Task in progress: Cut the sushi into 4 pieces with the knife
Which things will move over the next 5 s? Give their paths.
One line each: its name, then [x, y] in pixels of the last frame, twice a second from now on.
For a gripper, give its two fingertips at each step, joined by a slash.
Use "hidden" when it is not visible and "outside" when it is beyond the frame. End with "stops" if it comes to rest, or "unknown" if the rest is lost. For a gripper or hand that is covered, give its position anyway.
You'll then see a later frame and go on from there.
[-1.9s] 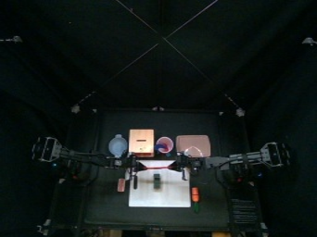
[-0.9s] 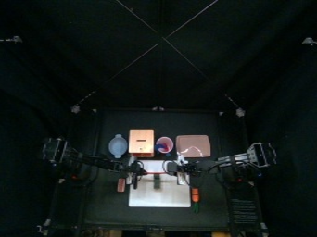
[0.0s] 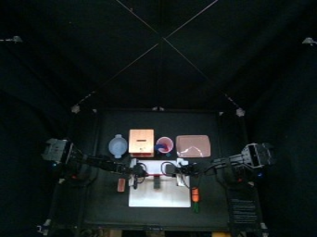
sushi piece: [157, 177] [157, 178] [157, 178] [157, 178] [157, 178] [157, 178] [157, 177] [157, 175] [157, 173] [157, 171] [157, 170]

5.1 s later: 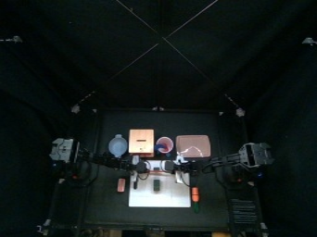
red knife: [157, 172] [157, 178] [157, 181] [157, 182] [157, 182] [157, 183] [157, 182] [157, 179] [157, 181] [157, 183] [158, 185]
sushi piece: [157, 182] [157, 182] [157, 182] [157, 182] [157, 182] [157, 181] [157, 180] [158, 176] stops
left gripper: [149, 170]/[149, 172] [149, 177]/[149, 179] [149, 180]/[149, 182] [149, 181]/[149, 183] [149, 181]/[149, 183] [150, 182]/[150, 184] [150, 182]/[150, 184] [150, 178]/[150, 180] [150, 180]/[150, 182] [150, 182]/[150, 184] [150, 184]/[150, 186]
right gripper: [165, 171]/[165, 173] [165, 178]/[165, 180] [166, 180]/[166, 182] [166, 181]/[166, 183] [166, 181]/[166, 183] [166, 182]/[166, 184] [166, 181]/[166, 183] [166, 178]/[166, 180] [166, 180]/[166, 182] [167, 182]/[167, 184] [167, 183]/[167, 185]

